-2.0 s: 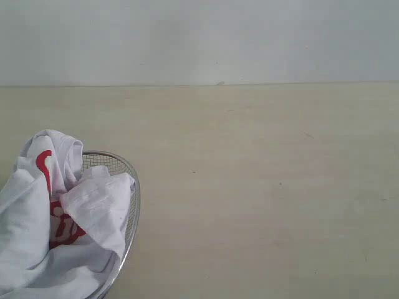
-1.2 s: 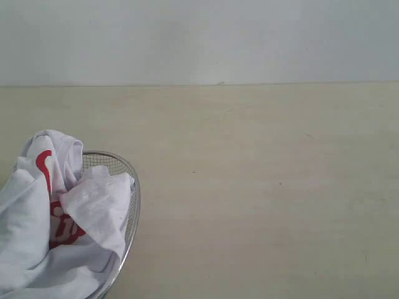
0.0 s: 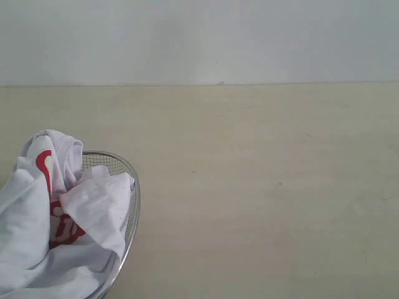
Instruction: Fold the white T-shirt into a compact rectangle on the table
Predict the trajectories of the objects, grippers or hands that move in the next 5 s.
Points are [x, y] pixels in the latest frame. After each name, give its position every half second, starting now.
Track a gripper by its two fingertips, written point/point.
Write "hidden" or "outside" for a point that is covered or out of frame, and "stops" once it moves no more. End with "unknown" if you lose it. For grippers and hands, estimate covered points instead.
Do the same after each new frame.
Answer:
white T-shirt with red logo: [55, 224] [55, 224] [55, 224] [55, 224] [55, 224] [55, 224] [55, 224] [54, 224] [53, 190] [49, 168] [47, 163]
wire mesh basket: [56, 230] [56, 230] [56, 230] [56, 230] [56, 230] [56, 230] [56, 230] [55, 229] [59, 222] stops
robot's left gripper: outside outside [16, 150]/[19, 150] outside/[3, 191] outside/[6, 195] outside/[37, 190] [6, 180]/[47, 188] [35, 180]/[42, 181] [23, 112]/[26, 113] outside outside
robot's right gripper: outside outside outside outside outside outside [265, 143]/[265, 143] [203, 152]/[203, 152] [184, 140]/[204, 133] [161, 131]/[200, 120] [114, 144]/[153, 138]

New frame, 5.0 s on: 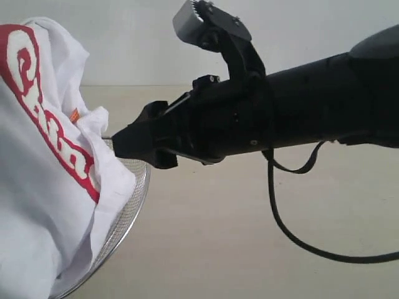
robot's right gripper: [114, 144]/[153, 138] [99, 159]/[136, 151] [86, 175]/[124, 159] [115, 172]/[119, 170] [145, 150]/[145, 150] [131, 157]/[163, 144] [108, 123]/[145, 108] [111, 125]/[144, 118] [114, 144]/[140, 137] [115, 134]/[115, 134] [96, 105]/[96, 105]

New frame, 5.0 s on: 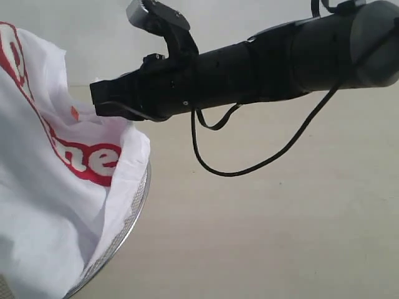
white T-shirt with red logo: [51, 158] [55, 137] [61, 128] [66, 122] [67, 125] [67, 125] [67, 125] [75, 122] [78, 112] [94, 115] [122, 124]
robot's right gripper: [96, 105]/[96, 105] [90, 54]/[90, 54] [101, 7]/[101, 7] [104, 4]/[104, 4] [102, 4]/[102, 4] [101, 3]/[101, 3] [97, 7]/[97, 7] outside outside outside outside

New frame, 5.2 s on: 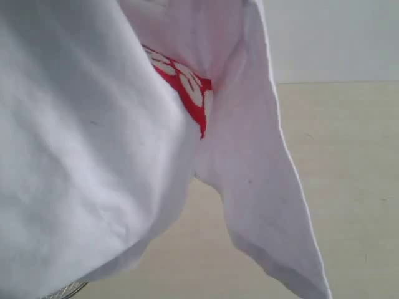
white T-shirt with red logo: [134, 128] [175, 137] [199, 146] [199, 158] [161, 179] [155, 186] [143, 193] [138, 196] [144, 196] [170, 198] [186, 206]
robot's left gripper: outside outside outside outside outside outside [162, 8]/[165, 8] [159, 11]/[162, 12] [159, 12]/[162, 13] [163, 22]/[165, 22] [170, 47]/[173, 48]
robot's right gripper: outside outside outside outside outside [257, 161]/[257, 161] [227, 217]/[227, 217] [219, 250]/[219, 250] [212, 260]/[212, 260] [269, 205]/[269, 205] [289, 167]/[289, 167]

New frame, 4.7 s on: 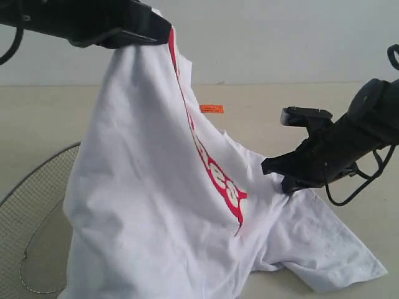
white T-shirt with red logo: [184, 199] [187, 209] [190, 218] [190, 218] [190, 218] [190, 214] [204, 202] [209, 198] stops
wire mesh basket: [62, 224] [62, 224] [62, 224] [62, 224] [62, 224] [64, 225] [80, 233] [86, 235] stops
robot's left gripper: [168, 34]/[171, 35] [167, 44]/[172, 44] [156, 22]/[184, 28] outside outside outside outside [34, 76]/[76, 93] [3, 150]/[39, 159] [13, 182]/[52, 191] [27, 206]/[60, 214]
robot's right gripper: [285, 188]/[285, 188] [287, 165]/[287, 165] [288, 167]/[288, 167] [295, 205]/[295, 205] [302, 218]/[302, 218] [303, 209]/[303, 209] [318, 177]/[318, 177] [314, 158]/[314, 158] [288, 113]/[288, 113] [276, 140]/[276, 140] [273, 141]/[273, 141]

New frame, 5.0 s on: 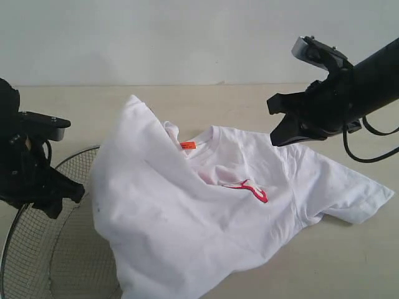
white T-shirt with red logo: [209, 198] [199, 199] [189, 199] [186, 198] [182, 196] [185, 194] [192, 192] [199, 190] [202, 189] stops
wire mesh basket: [86, 235] [74, 234] [56, 232] [45, 230] [34, 229] [28, 227] [25, 224] [22, 222] [24, 223] stops
robot's left gripper: [29, 207]/[59, 214] [19, 207]/[27, 208] [0, 204]/[9, 205] outside outside outside outside outside outside [31, 151]/[62, 153] [98, 143]/[120, 140]
robot's right gripper: [273, 141]/[273, 141] [272, 141]/[272, 141] [266, 173]/[266, 173] [252, 175]/[252, 175] [267, 162]/[267, 162] [274, 150]/[274, 150] [302, 130]/[302, 130] [260, 112]/[260, 112] [255, 119]/[255, 119] [257, 121]/[257, 121] [254, 142]/[254, 142]

